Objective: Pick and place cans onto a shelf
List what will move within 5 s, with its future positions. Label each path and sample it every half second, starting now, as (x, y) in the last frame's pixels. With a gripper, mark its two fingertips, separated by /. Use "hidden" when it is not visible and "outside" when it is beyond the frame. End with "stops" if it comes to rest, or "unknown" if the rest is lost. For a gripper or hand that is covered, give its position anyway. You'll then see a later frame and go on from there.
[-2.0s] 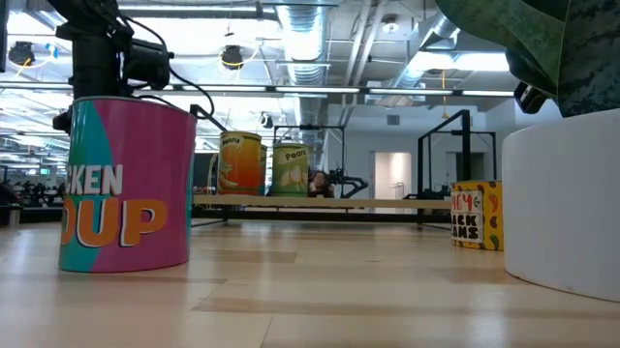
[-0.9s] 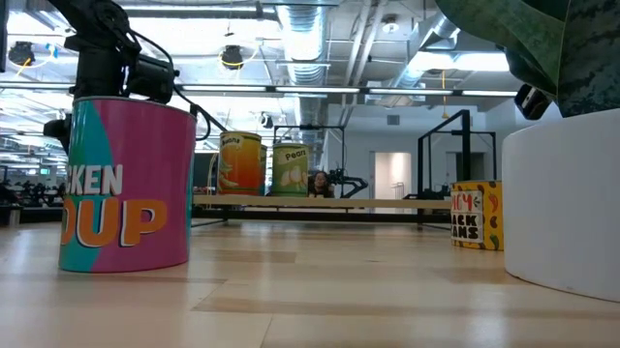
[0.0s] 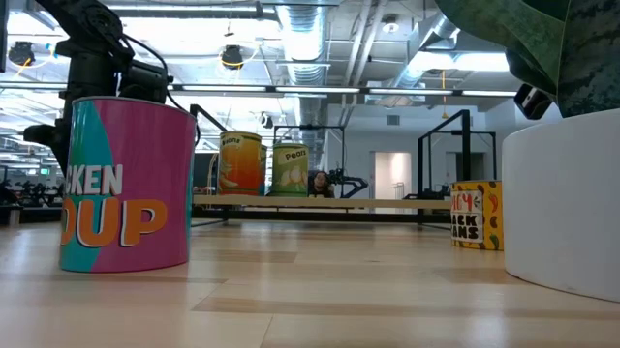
short blue and pink can: hidden hidden (199, 87) (282, 65) (366, 71) (372, 101) (377, 132) (377, 155) (370, 166) (368, 172) (366, 179)
robot's left gripper: (74, 194)/(74, 194) (114, 142)/(114, 142) (175, 72)/(175, 72) (276, 53)/(276, 53) (349, 68)/(349, 68) (374, 97)/(374, 97) (368, 124)/(368, 124) (358, 150)/(358, 150) (358, 161)/(358, 161) (358, 165)/(359, 165) (363, 156)/(368, 154)

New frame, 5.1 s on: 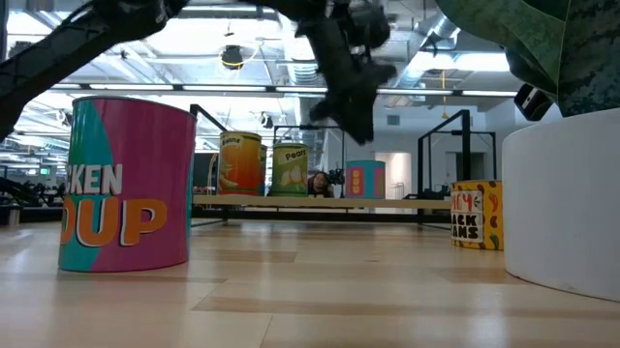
pink and teal chicken soup can: (128, 185) (128, 185) (128, 185) (128, 185) (128, 185) (128, 185) (128, 185) (128, 185) (128, 185) (157, 163) (205, 128)
robot's left gripper: (365, 144)/(370, 141) (334, 100)/(338, 97) (308, 77)/(311, 75) (289, 27)/(290, 23) (218, 47)/(217, 39) (127, 103)/(125, 93) (150, 108)/(150, 98) (143, 130)/(141, 120) (150, 135)/(149, 126) (127, 155)/(123, 145) (167, 148)/(167, 148)
robot's right gripper: (505, 50)/(502, 56) (503, 65)/(501, 71) (498, 59)/(496, 64) (500, 43)/(497, 49) (500, 43)/(497, 48) (501, 44)/(498, 49) (500, 54)/(497, 59) (500, 54)/(497, 59) (500, 54)/(497, 59) (500, 55)/(497, 61) (499, 61)/(497, 66)

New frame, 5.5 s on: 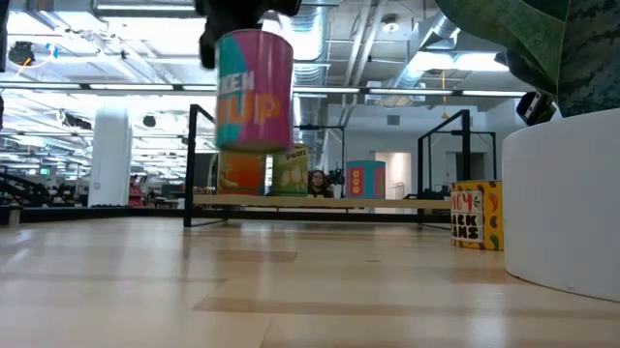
pink and teal chicken soup can: (254, 92) (290, 104) (326, 117) (353, 131) (343, 152) (336, 168) (338, 173) stops
robot's left gripper: (251, 80)/(251, 80) (290, 75)/(290, 75) (338, 95)/(338, 95) (342, 115)/(342, 115) (329, 141)/(329, 141) (328, 149)/(328, 149) (331, 153)/(331, 153) (328, 153)/(328, 153) (326, 152)/(329, 152) (357, 114)/(359, 112) (346, 92)/(347, 89)
robot's right gripper: (499, 65)/(497, 71) (499, 64)/(497, 69) (499, 57)/(497, 63) (498, 60)/(496, 65) (498, 60)/(496, 65) (498, 60)/(496, 65) (498, 62)/(496, 67) (498, 65)/(496, 71) (498, 65)/(496, 71) (498, 66)/(496, 71) (522, 50)/(518, 56)

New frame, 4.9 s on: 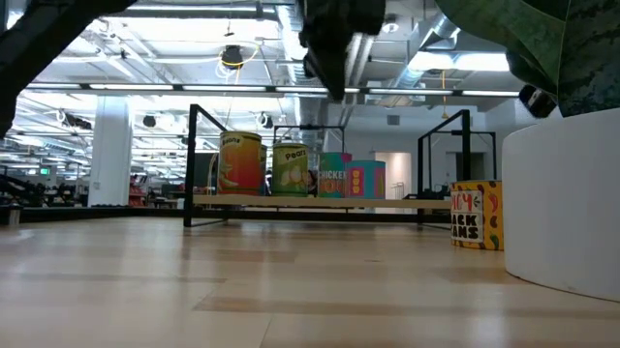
robot's left gripper: (337, 102)/(338, 99) (356, 95)/(358, 92) (347, 64)/(349, 60) (304, 40)/(304, 39) (244, 43)/(245, 42) (229, 81)/(231, 78) (232, 79)/(234, 77) (234, 82)/(236, 81) (235, 82)/(237, 80) (236, 81)/(238, 80) (239, 79)/(241, 77)
robot's right gripper: (516, 52)/(512, 57) (532, 69)/(529, 74) (536, 43)/(533, 48) (524, 140)/(525, 142) (520, 153)/(522, 155) (521, 174)/(522, 175) (528, 191)/(530, 192) (544, 196)/(554, 196) (542, 216)/(555, 217) (543, 234)/(556, 236) (558, 235)/(559, 235)

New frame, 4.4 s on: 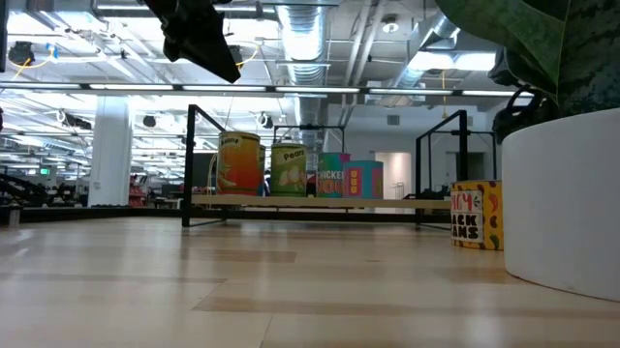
small flat orange can: hidden hidden (532, 92) (463, 59) (409, 82) (395, 157) (402, 172) (404, 180) (402, 185) (397, 190) (395, 190)
robot's right gripper: (541, 233)/(554, 235) (556, 237)/(559, 238) (568, 164)/(568, 164) (464, 44)/(464, 44) (396, 87)/(396, 87) (389, 154)/(389, 154) (396, 172)/(396, 172) (398, 180)/(398, 180) (398, 180)/(397, 180) (399, 180)/(398, 180) (369, 173)/(367, 172)

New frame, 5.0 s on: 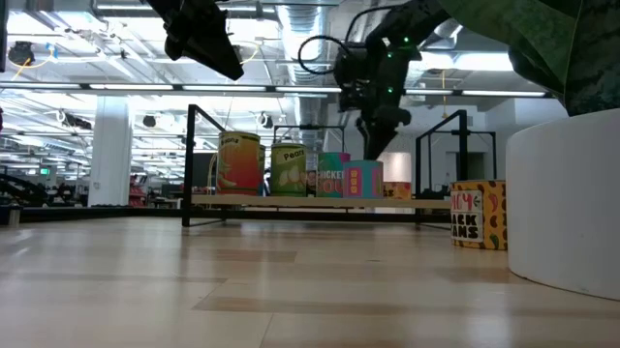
robot's right gripper: (369, 173)/(367, 172) (370, 185)/(369, 184) (370, 185)/(369, 184) (369, 192)/(368, 191) (382, 194)/(381, 194) (389, 161)/(388, 162) (410, 93)/(410, 98) (485, 118)/(490, 122) (488, 159)/(498, 166) (494, 175)/(515, 190) (498, 210)/(521, 222)

